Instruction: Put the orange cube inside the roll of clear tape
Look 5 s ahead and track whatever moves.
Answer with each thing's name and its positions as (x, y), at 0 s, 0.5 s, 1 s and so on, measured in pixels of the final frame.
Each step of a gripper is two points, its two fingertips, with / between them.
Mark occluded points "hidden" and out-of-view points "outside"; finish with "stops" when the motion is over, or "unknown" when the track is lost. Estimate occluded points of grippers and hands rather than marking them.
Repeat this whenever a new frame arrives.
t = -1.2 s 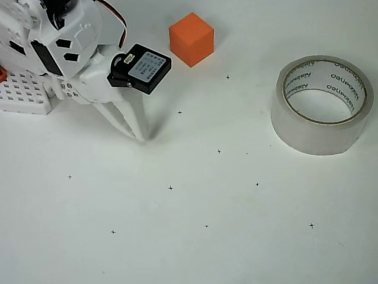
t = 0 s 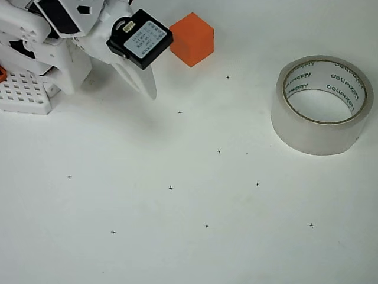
white robot gripper: (146, 96)/(154, 99) (151, 69)/(172, 78) (150, 42)/(188, 56) (156, 32)/(199, 47) (163, 21)/(210, 38) (168, 13)/(219, 31) (170, 15)/(220, 35) (171, 24)/(220, 41) (171, 33)/(217, 49) (176, 39)/(213, 53) (182, 36)/(217, 48)

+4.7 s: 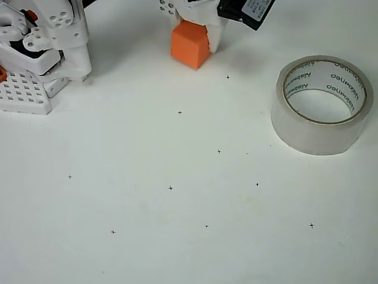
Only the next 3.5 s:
orange cube: (191, 43) (197, 34) (227, 30) (251, 38) (271, 43) (292, 49) (311, 55) (318, 60)
white robot gripper: (180, 40)/(213, 53) (184, 34)/(220, 45) (210, 30)/(251, 39) (232, 40)/(276, 47) (249, 46)/(296, 51) (270, 54)/(317, 56) (288, 62)/(336, 61) (295, 68)/(343, 64)

